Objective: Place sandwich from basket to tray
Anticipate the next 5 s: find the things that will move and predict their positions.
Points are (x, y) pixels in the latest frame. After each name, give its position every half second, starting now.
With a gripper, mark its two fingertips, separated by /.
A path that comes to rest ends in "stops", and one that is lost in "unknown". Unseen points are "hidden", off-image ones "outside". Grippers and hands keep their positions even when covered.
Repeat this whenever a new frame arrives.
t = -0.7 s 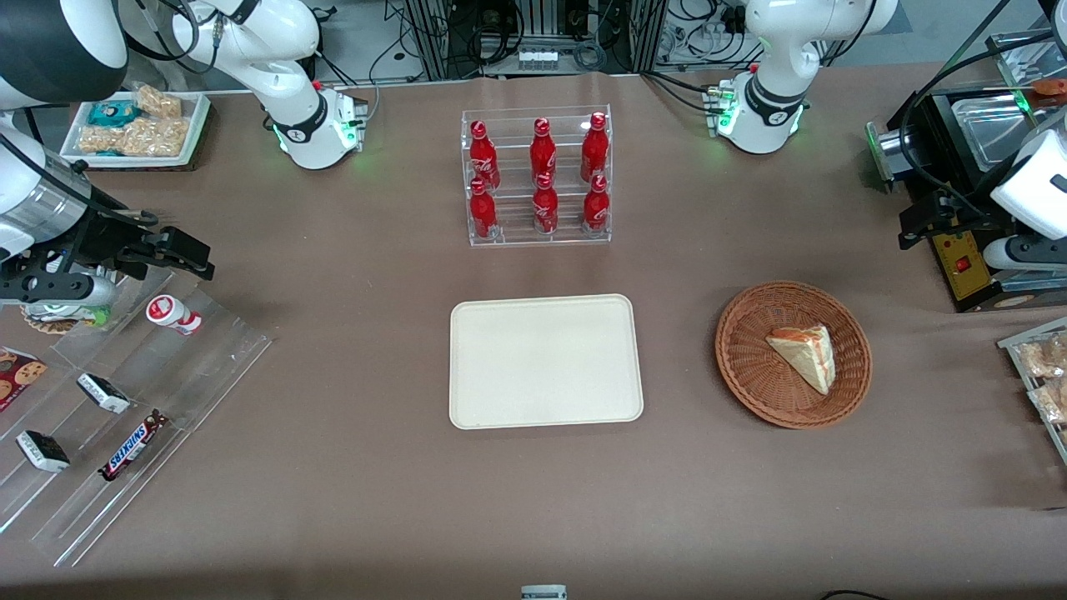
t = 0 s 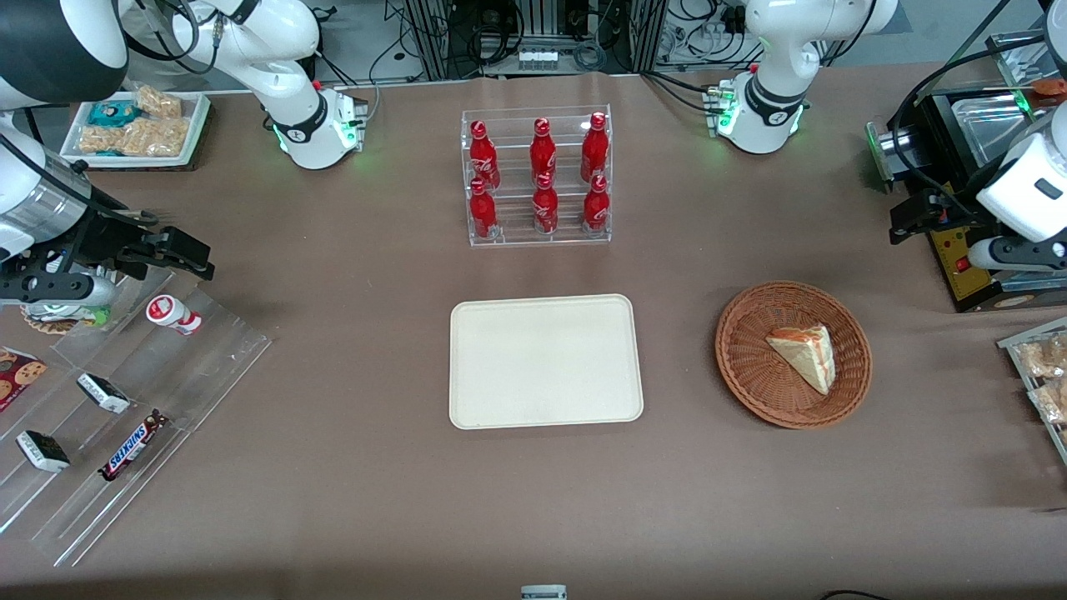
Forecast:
triangular sandwich: (805, 355) (805, 355) (805, 355) (805, 355) (801, 356) (777, 358) (669, 363) (564, 367) (554, 367) (544, 367) (544, 367)
gripper: (895, 238)/(965, 240) (849, 278)/(909, 280) (814, 316)/(863, 309) (811, 353)/(838, 321) (799, 360)/(816, 336) (788, 350)/(794, 343) (660, 349)/(667, 346) (547, 346)/(555, 345) (541, 350)/(549, 349) (529, 348)/(572, 342) (617, 334)/(674, 317)

